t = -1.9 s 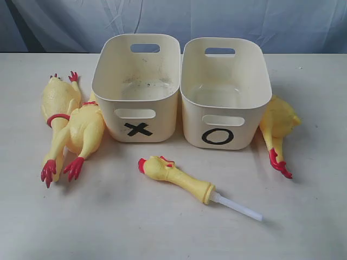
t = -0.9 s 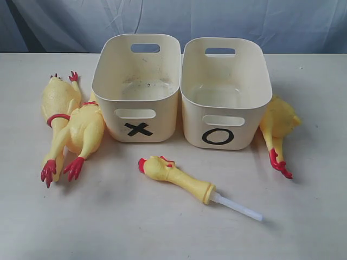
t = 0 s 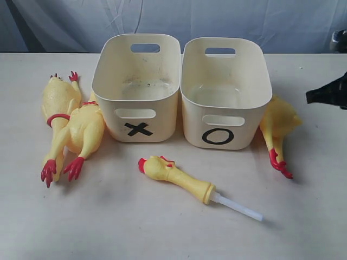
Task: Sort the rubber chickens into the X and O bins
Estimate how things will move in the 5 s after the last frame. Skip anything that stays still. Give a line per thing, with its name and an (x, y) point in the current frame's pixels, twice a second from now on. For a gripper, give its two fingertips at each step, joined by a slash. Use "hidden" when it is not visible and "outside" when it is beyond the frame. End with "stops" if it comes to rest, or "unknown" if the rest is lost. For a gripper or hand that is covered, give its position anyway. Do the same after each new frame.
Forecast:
headless rubber chicken body: (277, 125) (277, 123) (277, 123) (277, 123) (276, 124) (278, 123) (279, 122) (320, 52) (217, 5) (158, 67) (135, 91)
robot's right gripper: (337, 101)/(341, 100) (295, 97)/(344, 101) (274, 106)/(316, 120) (270, 92)/(307, 112) (264, 106)/(298, 128) (265, 103)/(299, 127) (270, 109)/(293, 125) (315, 34)/(342, 44) outside outside (160, 106)/(175, 89)

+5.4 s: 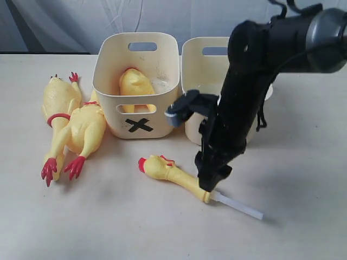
rubber chicken head with white tube: (188, 183) (188, 183) (106, 71) (102, 45) (123, 65) (125, 70) stops
whole yellow rubber chicken: (82, 128) (82, 128) (82, 128) (82, 128) (82, 128) (82, 128) (82, 128) (86, 129) (73, 116) (118, 79) (209, 32)
robot's right gripper: (202, 189)/(214, 167) (192, 207)/(203, 187) (88, 158)/(94, 148) outside (49, 42)/(75, 31) (49, 182)/(74, 166) (81, 147)/(70, 112) (90, 149)/(81, 118) (79, 146)/(71, 123) (65, 13)/outside (197, 25)/(201, 3)

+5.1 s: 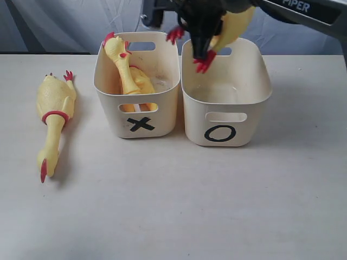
whole yellow rubber chicken: (228, 23) (228, 42) (228, 68) (228, 73) stops
whole rubber chicken with thick red collar: (55, 116) (55, 116) (55, 116) (55, 116) (55, 116) (55, 116) (54, 116) (54, 118) hidden hidden (175, 17)
robot's right gripper: (217, 34)/(220, 13) (223, 48)/(223, 29) (223, 51)/(225, 30) (56, 73)/(74, 48) (30, 81)/(54, 59) (27, 113)/(54, 93) (29, 155)/(58, 137) (31, 171)/(47, 157) outside outside outside

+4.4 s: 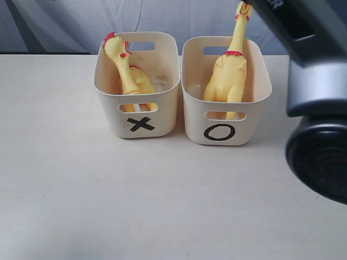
whole rubber chicken with thick red collar: hidden (168, 14) (204, 30) (240, 46) (256, 64) (241, 85) (235, 93) stops
robot's right gripper: outside (207, 7)/(212, 1) (317, 9)/(322, 3) (329, 56)/(334, 50) (302, 79)/(306, 74) (270, 113)/(292, 81) outside outside outside outside outside

